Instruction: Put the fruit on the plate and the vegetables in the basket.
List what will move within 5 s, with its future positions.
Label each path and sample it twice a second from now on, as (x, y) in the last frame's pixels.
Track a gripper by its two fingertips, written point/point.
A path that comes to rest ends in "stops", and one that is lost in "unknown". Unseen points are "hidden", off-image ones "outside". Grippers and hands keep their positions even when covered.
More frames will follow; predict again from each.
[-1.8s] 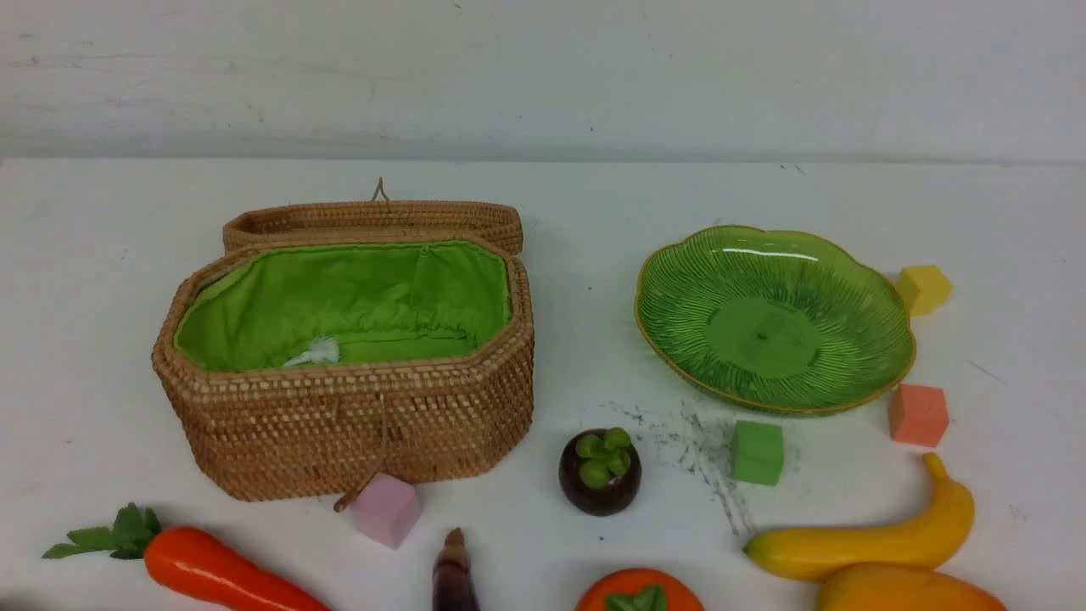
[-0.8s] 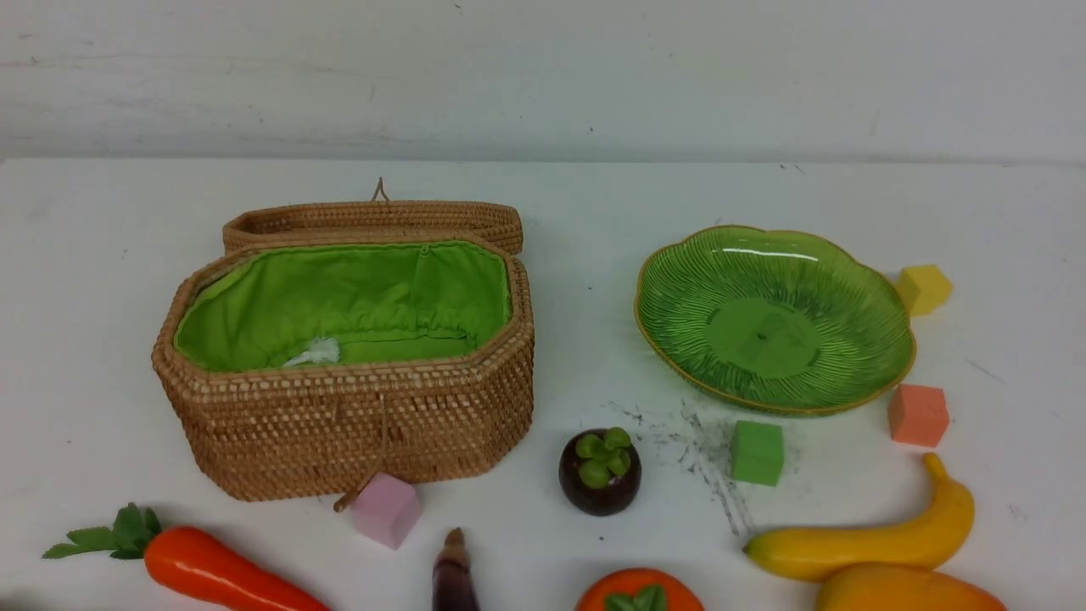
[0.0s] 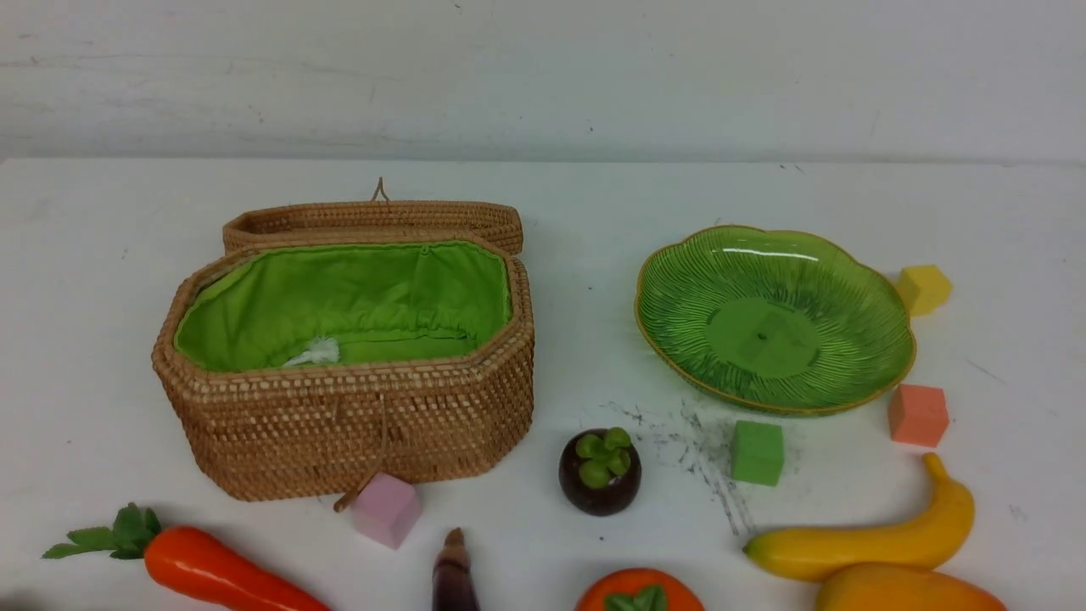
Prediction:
robot's left gripper: outside outside outside outside outside outside outside outside/(38, 601) outside outside outside

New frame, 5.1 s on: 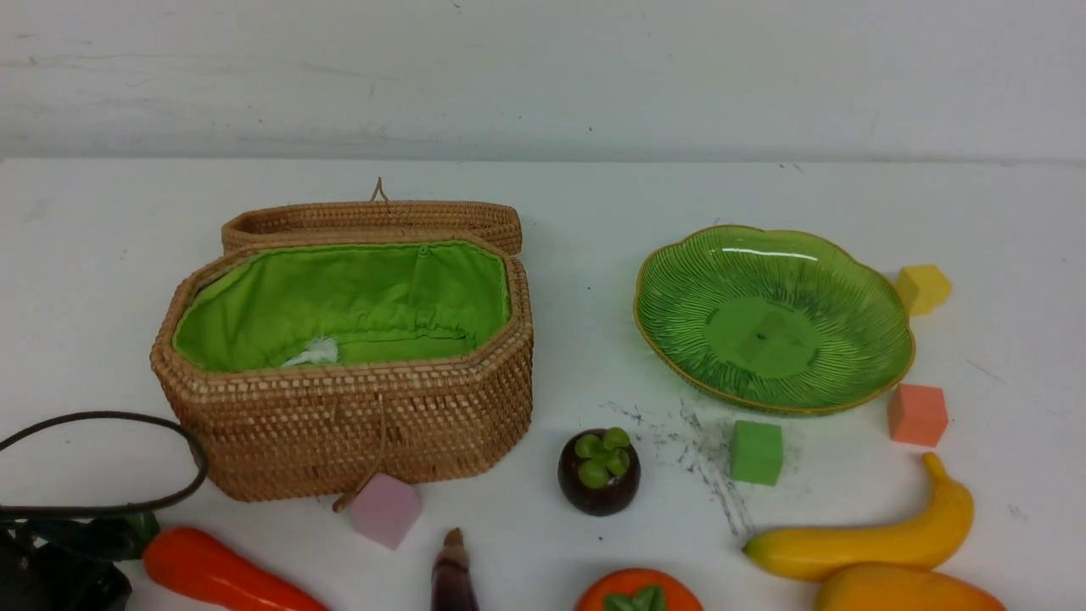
white radish: hidden (34, 580) (127, 364) (225, 245) (294, 273) (308, 303) (322, 332) (331, 350) stops
robot's left gripper: outside outside/(47, 536) (44, 335)/(124, 260) (231, 244)/(289, 181) (313, 308)/(353, 246) (290, 332)/(347, 262) (224, 255)/(296, 193) (82, 484)/(169, 430) (126, 534)/(197, 472) (153, 574)/(227, 518) outside/(266, 564)

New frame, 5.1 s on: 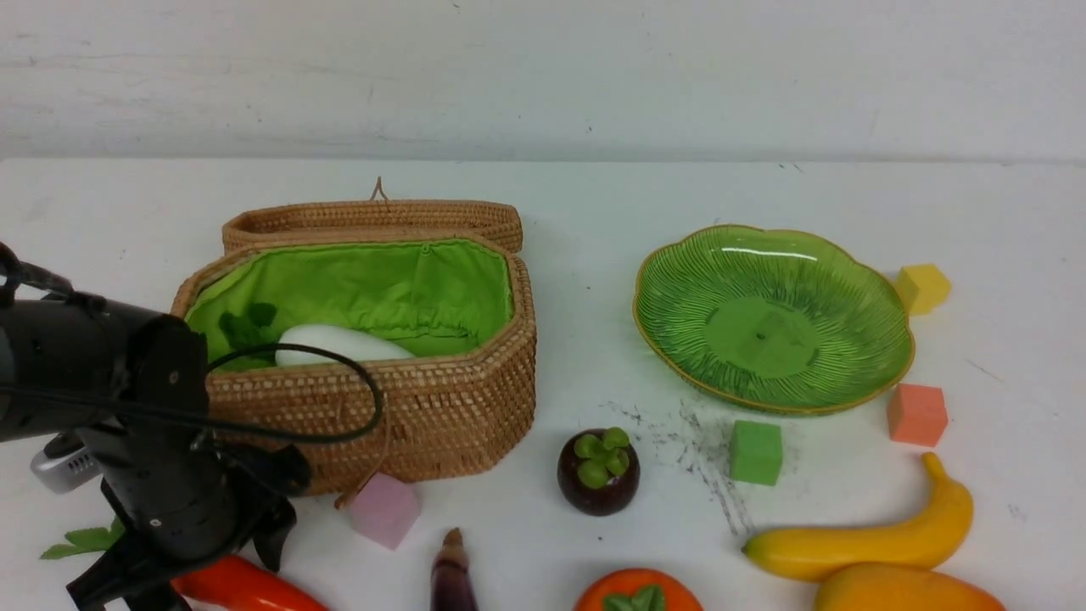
orange carrot: (210, 574) (215, 577) (195, 543) (228, 442) (364, 277) (389, 305) (389, 304) (377, 353) hidden hidden hidden
robot's left gripper: outside/(269, 568) outside/(250, 586) (159, 597)/(210, 570) (214, 417)/(262, 383) (360, 276)/(393, 244) (380, 324)/(408, 294) (379, 322)/(408, 290) (373, 327)/(410, 285) (366, 337)/(408, 293) (362, 343)/(406, 298) (343, 323)/(401, 271)

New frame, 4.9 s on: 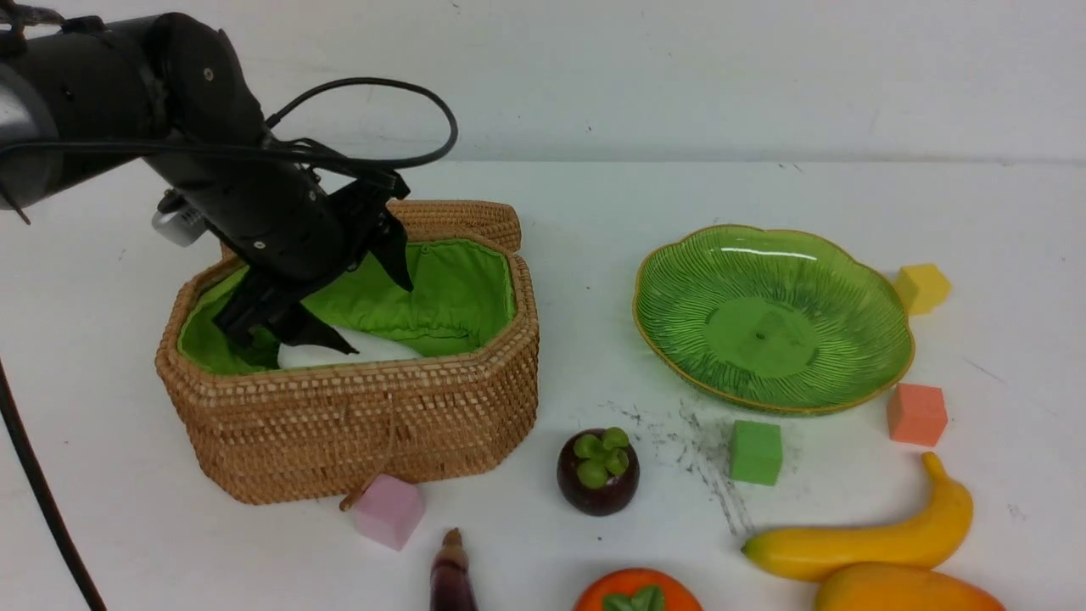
purple eggplant: (453, 591) (453, 591) (453, 591) hidden hidden hidden (372, 302) (397, 312) (412, 317) stops
robot's left gripper: (350, 341)/(406, 287) (342, 400)/(423, 375) (391, 593)/(469, 578) outside (326, 233)/(396, 225) (300, 220)/(351, 190) (322, 293)/(363, 258) (302, 302)/(374, 249) (124, 230)/(150, 220) outside outside

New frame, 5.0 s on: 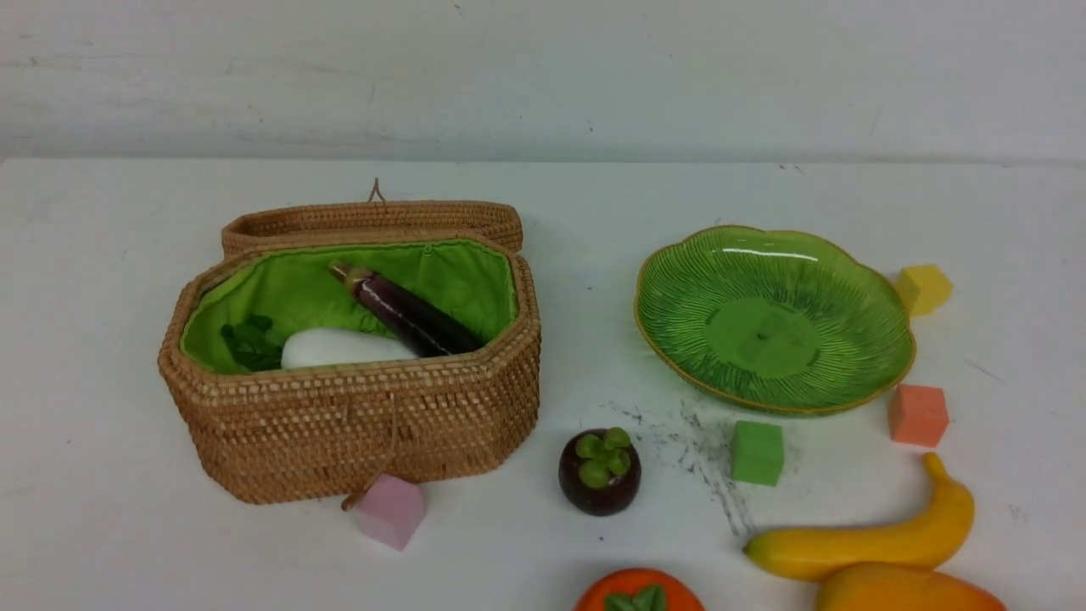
robot's right gripper: outside outside outside outside outside outside outside outside outside outside (937, 589)/(979, 575)

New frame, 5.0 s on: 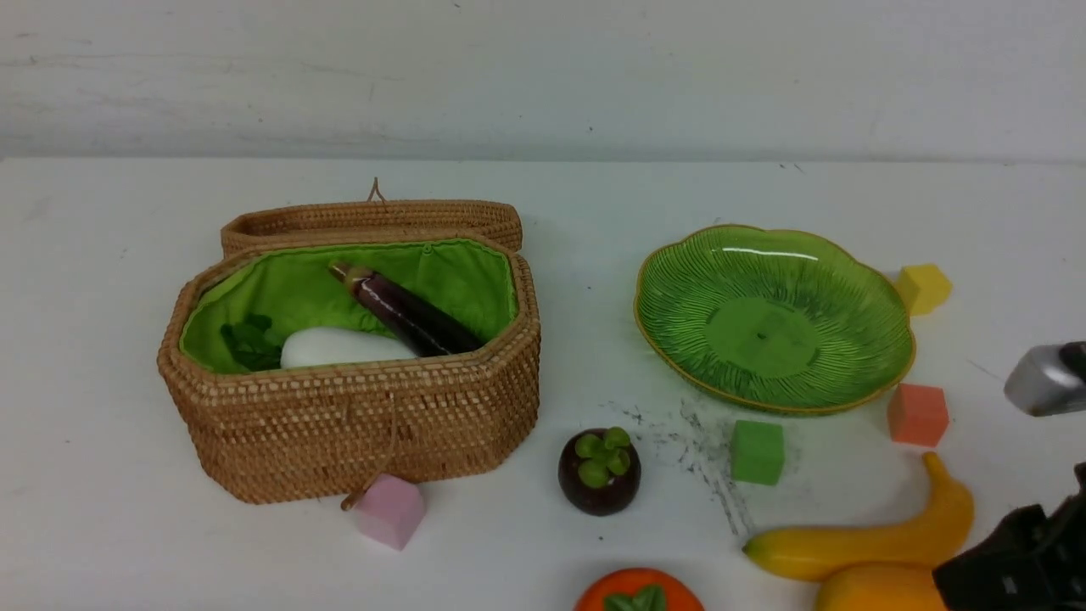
orange mango: (908, 597) (908, 597) (889, 594) (903, 608) (845, 474) (791, 300) (765, 328) (752, 336) stops
dark purple mangosteen: (599, 472) (599, 472) (599, 472) (599, 472) (599, 472) (599, 472) (599, 472) (599, 472) (608, 460) (657, 302) (704, 290)
robot's right gripper: (937, 589)/(979, 575) outside/(957, 584) outside/(903, 586) outside/(919, 603) (812, 500)/(847, 441) (756, 305)/(808, 278) (745, 306)/(813, 288) (575, 444)/(628, 387) (594, 509)/(637, 460) (631, 342)/(689, 311) (676, 323)/(736, 305)

